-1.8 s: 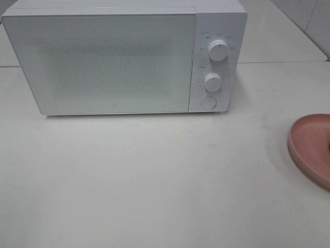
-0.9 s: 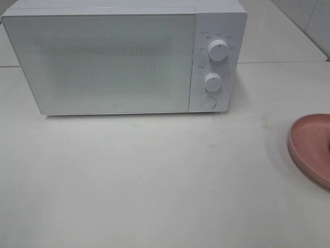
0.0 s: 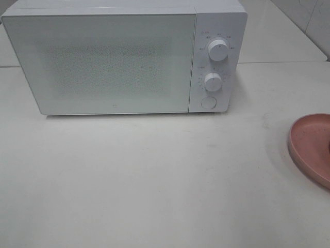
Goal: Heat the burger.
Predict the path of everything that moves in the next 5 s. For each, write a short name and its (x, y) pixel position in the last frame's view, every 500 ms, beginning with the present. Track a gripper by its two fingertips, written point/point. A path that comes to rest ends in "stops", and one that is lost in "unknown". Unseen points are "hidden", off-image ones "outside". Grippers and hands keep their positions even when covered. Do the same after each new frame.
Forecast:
black robot gripper: outside outside outside (298, 109)/(303, 110) (282, 109)/(287, 109) (255, 109)/(260, 109) (228, 109)/(233, 109) (223, 107)/(227, 109) (227, 111)/(229, 115) (225, 117)/(226, 122) (214, 110)/(215, 115)

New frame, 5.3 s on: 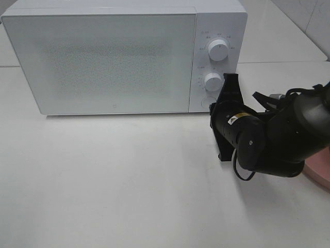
white microwave door: (105, 64) (105, 64) (105, 64) (101, 74) (97, 85) (72, 105) (66, 110) stops
black robot gripper: (211, 104)/(212, 109) (208, 101)/(208, 105) (207, 101)/(208, 105) (207, 100)/(208, 104) (207, 100)/(208, 104) (207, 100)/(208, 104) (207, 100)/(208, 104) (207, 104)/(207, 109) (204, 113)/(206, 116) (225, 137)/(228, 139) (270, 142)/(276, 142)

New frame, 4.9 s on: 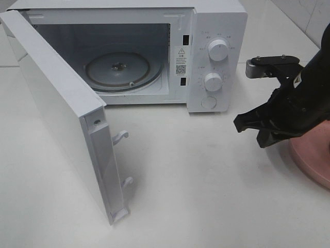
black robot gripper: (260, 145)/(264, 146) (309, 131)/(322, 127) (294, 129)/(329, 121) (285, 142)/(329, 124) (280, 150)/(326, 137) (276, 156)/(321, 145) (273, 162)/(315, 152) (287, 157)/(300, 153) (291, 159)/(301, 153) (307, 162)/(316, 154) (321, 168)/(327, 161)

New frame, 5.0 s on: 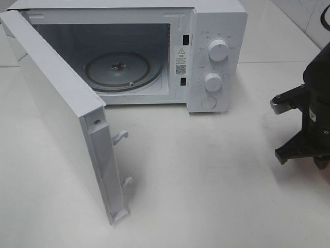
pink plate: hidden hidden (329, 129) (324, 131) (316, 135) (295, 135) (264, 133) (230, 131) (219, 119) (208, 114) (202, 120)
burger: hidden hidden hidden hidden (326, 113) (304, 110) (263, 102) (219, 100) (207, 88) (194, 86) (184, 94)
black robot gripper: (321, 168)/(327, 161) (328, 164)/(329, 157) (325, 154)/(327, 145) (319, 155)/(321, 144) (311, 163)/(312, 151) (302, 168)/(304, 156) (278, 168)/(280, 156) (251, 163)/(252, 151) (245, 147)/(246, 136) (242, 139)/(243, 130) (241, 145)/(243, 135)

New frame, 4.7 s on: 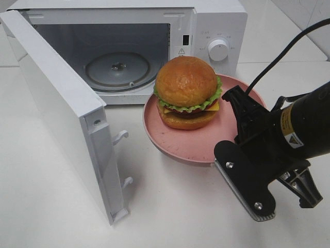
pink plate: (205, 119) (200, 121) (195, 124) (181, 117) (164, 107) (150, 101) (136, 95) (123, 88) (121, 81) (120, 74) (118, 68)
burger: (187, 92) (182, 95) (177, 98) (165, 93) (151, 85) (138, 79) (125, 73) (111, 67) (110, 60) (109, 52) (108, 48)
black robot gripper: (242, 143)/(244, 134) (240, 146)/(242, 136) (239, 148)/(241, 138) (222, 138)/(224, 128) (202, 123)/(204, 114) (186, 115)/(188, 106) (171, 106)/(172, 97) (156, 97)/(157, 89) (152, 89)/(153, 81) (148, 81)/(149, 73) (143, 75)/(144, 67)

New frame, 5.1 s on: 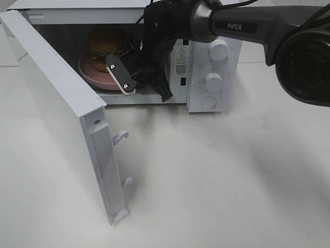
black robot gripper: (142, 74)/(143, 67) (136, 78)/(138, 66) (141, 87)/(138, 58) (149, 97)/(140, 50) (166, 109)/(154, 38) (183, 117)/(182, 39) (204, 131)/(219, 55) outside outside outside outside

